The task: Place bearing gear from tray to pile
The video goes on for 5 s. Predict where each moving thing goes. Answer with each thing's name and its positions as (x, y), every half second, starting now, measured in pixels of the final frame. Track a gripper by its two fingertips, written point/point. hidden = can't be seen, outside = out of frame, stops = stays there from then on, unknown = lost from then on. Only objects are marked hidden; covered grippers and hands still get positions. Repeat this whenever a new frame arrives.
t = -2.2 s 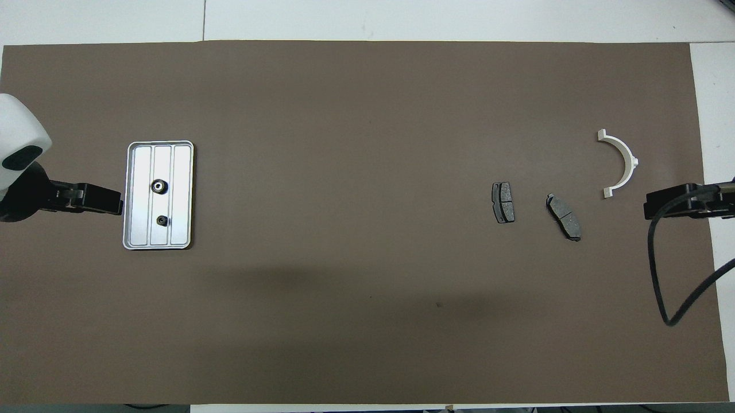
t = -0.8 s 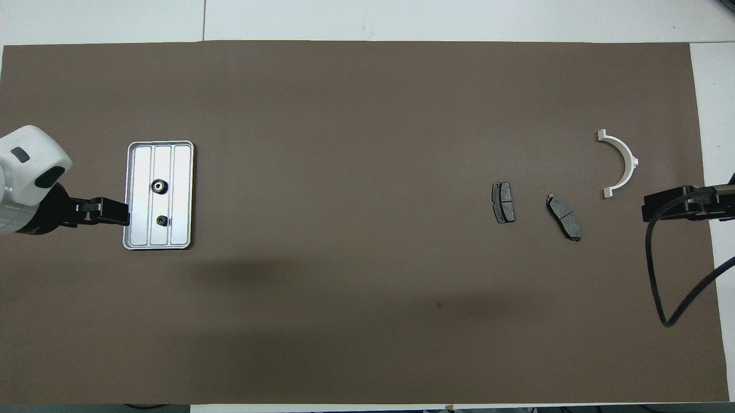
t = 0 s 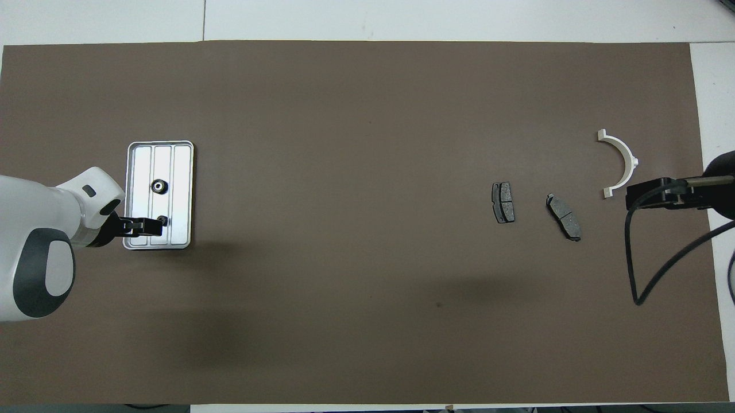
small black bearing gear: (162, 220) hidden hidden (162, 220) (162, 220) (156, 203) (209, 179) hidden hidden hidden hidden
robot's left gripper: (160, 228)/(122, 229) (170, 222)/(133, 223) (171, 222)/(138, 222) (169, 222)/(144, 223) (168, 221)/(149, 221) (154, 212)/(144, 212) (205, 179)/(193, 180) (308, 200)/(296, 202) (328, 213)/(318, 215) stops
robot's right gripper: (670, 195)/(608, 197) (587, 174)/(537, 173) (521, 168)/(478, 164) (517, 165)/(473, 157) (515, 166)/(471, 158) (516, 165)/(472, 157) (519, 164)/(475, 156) (525, 163)/(481, 154) stops

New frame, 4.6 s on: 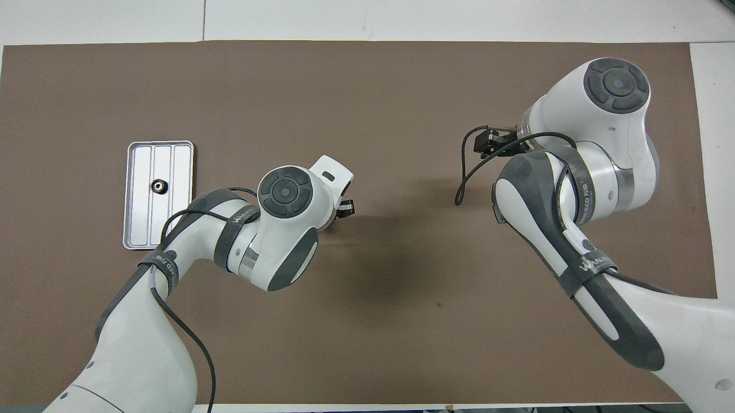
larger black bearing gear with silver centre: (158, 186) (158, 186) hidden (158, 186) (158, 186) (158, 186) (158, 186) (158, 186) (158, 186) (156, 185) (137, 160)
robot's left gripper: (330, 213)/(320, 215) (331, 214)/(321, 216) (292, 202)/(251, 208) (172, 176)/(126, 181) (181, 173)/(140, 178) (161, 178)/(121, 181) (170, 184)/(130, 186) (170, 185)/(134, 187) (166, 186)/(143, 187) (161, 187)/(147, 187) (136, 167)/(119, 168)
robot's right gripper: (529, 162)/(485, 154) (526, 163)/(482, 155) (525, 163)/(481, 155) (472, 181)/(430, 167) (396, 216)/(358, 196) (357, 226)/(323, 205) (350, 227)/(317, 208) (346, 225)/(318, 209) (339, 221)/(322, 211) (340, 217)/(332, 212) (458, 152)/(447, 150)

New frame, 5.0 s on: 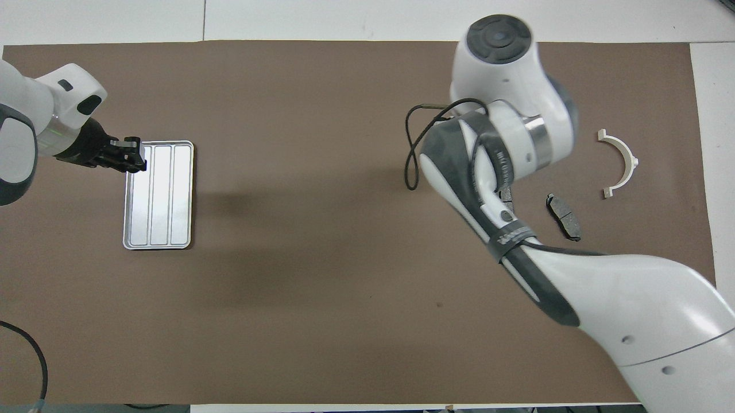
larger black bearing gear with silver centre: (136, 157) (285, 173) (346, 205) hidden hidden hidden (343, 220) (343, 220) hidden hidden hidden
robot's left gripper: (140, 165)/(123, 166) (293, 186)/(276, 189) (336, 207)/(321, 210) (354, 215)/(339, 217) (354, 217)/(339, 218) (353, 217)/(339, 218) (344, 215)/(307, 218) (243, 171)/(194, 181) (93, 142)/(37, 155) (67, 209)/(2, 222) (59, 203)/outside
robot's right gripper: (472, 147)/(460, 146) (550, 124)/(539, 125) (549, 130)/(539, 132) (551, 130)/(537, 133) (558, 126)/(517, 137) (539, 137)/(494, 144) (538, 138)/(493, 143) (458, 173)/(414, 162) (368, 226)/(333, 207) (358, 224)/(326, 203) (360, 230)/(328, 209)

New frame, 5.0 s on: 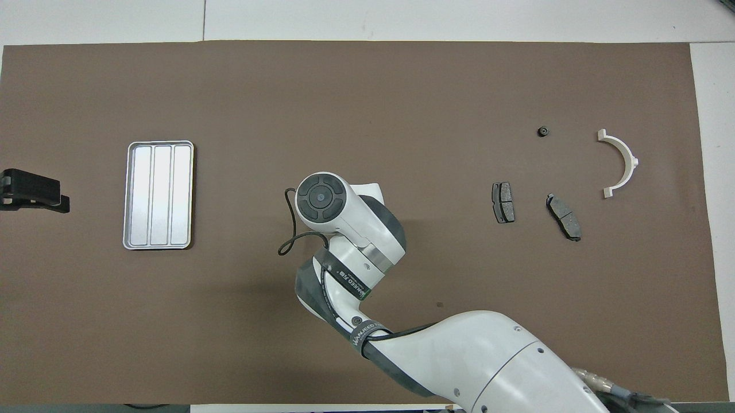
robot's left gripper: (60, 204)/outside (63, 199)/outside (86, 198)/(21, 207) (86, 183)/(22, 193) (95, 188)/(33, 197) (91, 189)/(29, 198) (93, 198)/(32, 207) (101, 206)/(40, 214) (106, 219)/(46, 227) (110, 223)/(51, 230) (113, 223)/(55, 231)
robot's right gripper: (360, 230)/(328, 209) (351, 221)/(338, 213) (379, 203)/(366, 196) (521, 128)/(504, 128) (523, 134)/(508, 135) (518, 138)/(504, 140) (535, 133)/(500, 136) (555, 126)/(513, 129) (576, 130)/(531, 131) (654, 178)/(591, 178) (667, 212)/(598, 214)

